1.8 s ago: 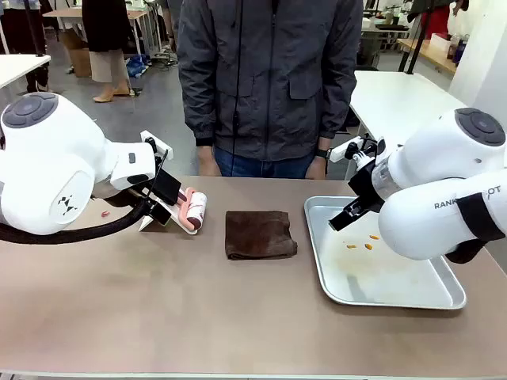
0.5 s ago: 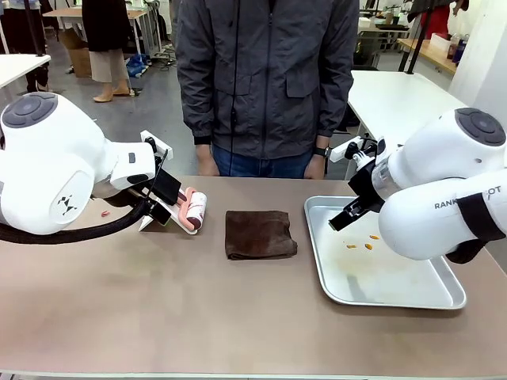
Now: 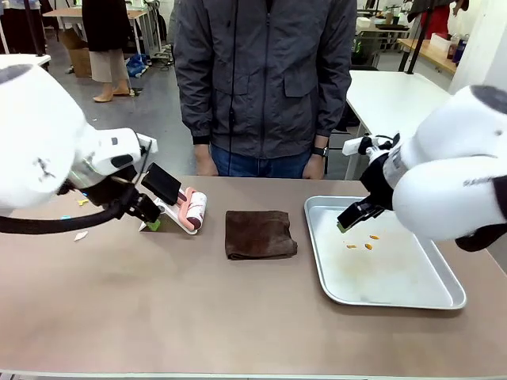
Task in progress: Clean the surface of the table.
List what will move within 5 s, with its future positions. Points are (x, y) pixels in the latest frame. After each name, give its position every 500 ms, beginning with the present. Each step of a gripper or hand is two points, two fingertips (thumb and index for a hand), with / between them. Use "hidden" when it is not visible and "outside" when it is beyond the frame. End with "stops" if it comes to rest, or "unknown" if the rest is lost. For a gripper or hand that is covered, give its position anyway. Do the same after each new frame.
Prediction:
robot's left gripper: (157, 228)/(126, 216) (118, 196)/(85, 198) (4, 161)/(1, 184) outside outside outside outside/(8, 164) (95, 130)/(81, 158) (103, 170)/(77, 185) (98, 177)/(71, 190) (103, 174)/(75, 188)
robot's right gripper: (369, 214)/(340, 227) (388, 204)/(358, 196) (474, 166)/(472, 128) outside outside outside (480, 185)/(488, 151) (365, 191)/(347, 171) (323, 215)/(290, 208) (323, 223)/(288, 217) (319, 226)/(284, 220)

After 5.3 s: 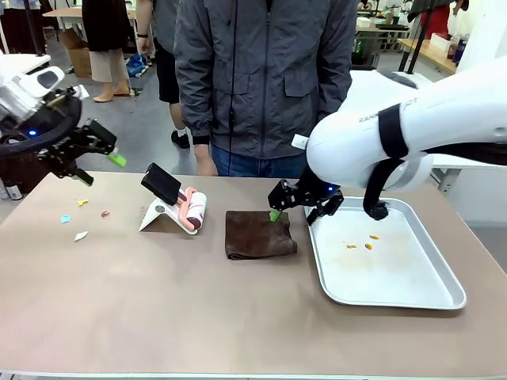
pink lint roller with black handle: (178, 198) (178, 198) (178, 198) (178, 198) (178, 198) (178, 198) (178, 198) (178, 198) (178, 198) (178, 198) (177, 187)
robot's left gripper: (123, 167)/(94, 183) (155, 167)/(127, 186) (165, 171)/(138, 191) (176, 175)/(151, 193) (178, 175)/(153, 193) (178, 177)/(153, 195) (176, 181)/(156, 195) (172, 183)/(161, 192) (170, 184)/(164, 188) (169, 184)/(164, 188) (167, 174)/(161, 179)
robot's right gripper: (307, 223)/(273, 218) (292, 227)/(258, 223) (284, 232)/(251, 229) (293, 229)/(259, 230) (293, 229)/(260, 230) (290, 231)/(257, 231) (288, 233)/(259, 233) (284, 235)/(263, 235) (275, 234)/(270, 234) (274, 234)/(270, 234) (269, 225)/(266, 224)

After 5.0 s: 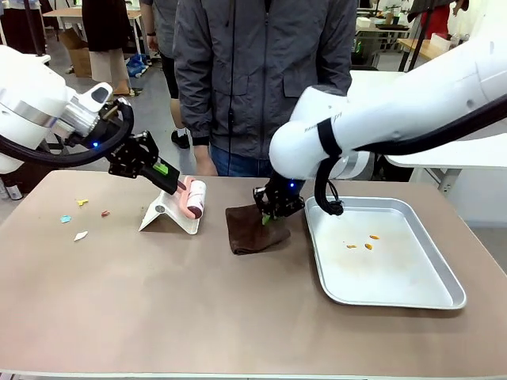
pink lint roller with black handle: (177, 187) (156, 177) (110, 177) (56, 183) (11, 192) (2, 192) stops
brown cloth: (256, 229) (258, 213) (259, 199) (317, 192) (410, 169) (439, 190) stops
hand on the right: outside (302, 182)/(310, 191) (301, 181)/(309, 191) (300, 181)/(308, 191) (300, 181)/(308, 191) (299, 181)/(307, 191) (299, 181)/(307, 191) (299, 181)/(307, 191) (308, 162)/(329, 176) (316, 155)/(345, 174) (319, 162)/(349, 185)
robot's left gripper: (167, 174)/(161, 179) (144, 162)/(139, 168) (93, 160)/(91, 169) (30, 170)/(30, 180) outside outside stops
robot's right gripper: (269, 225)/(266, 224) (257, 191)/(255, 188) (263, 180)/(263, 176) (323, 175)/(325, 171) (421, 149)/(424, 145) (451, 173)/(454, 169) stops

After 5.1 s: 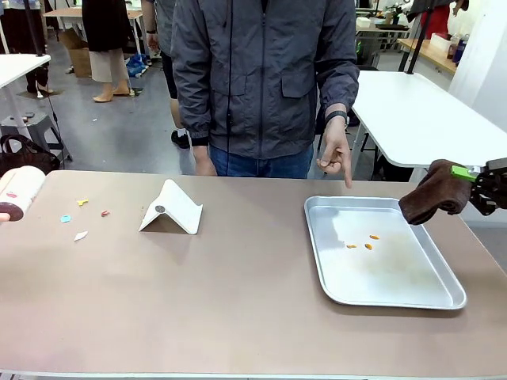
brown cloth: (436, 192) (420, 215) (420, 224) (424, 233) (416, 239) (394, 240) (369, 239) (348, 238) (352, 240) (363, 241) (385, 240)
hand on the left: (216, 180)/(209, 189) (216, 180)/(209, 189) (216, 180)/(208, 190) (214, 181)/(207, 191) (213, 182)/(206, 191) (206, 183)/(199, 192) (193, 188)/(186, 197) (180, 195)/(173, 203) (185, 189)/(179, 198) (195, 184)/(189, 194) (212, 183)/(206, 192)
hand on the right: (319, 164)/(349, 188) (318, 164)/(348, 188) (317, 165)/(347, 188) (316, 165)/(347, 189) (311, 163)/(338, 186) (302, 175)/(317, 190) (294, 188)/(302, 196) (289, 192)/(295, 201) (278, 188)/(284, 198) (275, 184)/(279, 195) (302, 185)/(309, 195)
robot's right gripper: (448, 176)/(451, 172) (428, 201)/(427, 198) (423, 211)/(420, 210) (431, 222)/(427, 223) (412, 231)/(408, 231) (379, 235)/(376, 235) (354, 235)/(351, 235) (333, 236)/(330, 235) (338, 242)/(335, 243) (353, 241)/(351, 241) (381, 241)/(378, 241)

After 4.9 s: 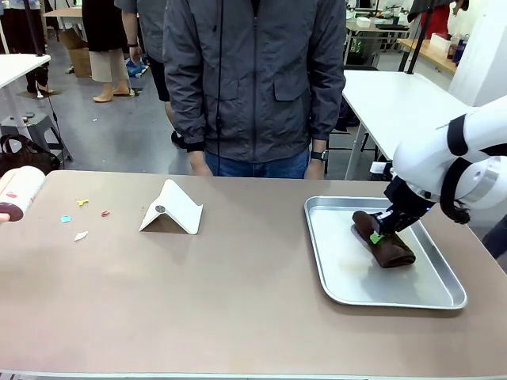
brown cloth: (383, 241) (393, 237) (404, 226) (415, 214) (432, 207) (457, 207) (482, 207) stops
robot's right gripper: (376, 241)/(373, 241) (391, 236)/(388, 236) (381, 213)/(379, 211) (394, 202)/(394, 199) (449, 190)/(450, 186) (501, 193)/(503, 189) (494, 194)/(495, 190) stops

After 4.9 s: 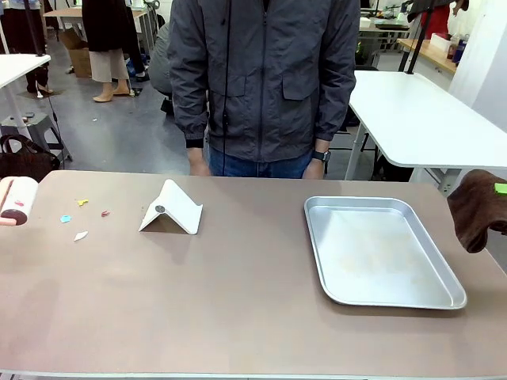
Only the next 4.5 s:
pink lint roller with black handle: (1, 199) (7, 203) (13, 207) (20, 210) (30, 211) (48, 209) (64, 206) (79, 203) (88, 201) (64, 187)
robot's left gripper: outside outside outside outside (2, 203)/outside (20, 202)/(17, 209) (45, 199)/(41, 205) (62, 195)/(59, 201) (70, 193)/(67, 199) (53, 185)/(50, 192)

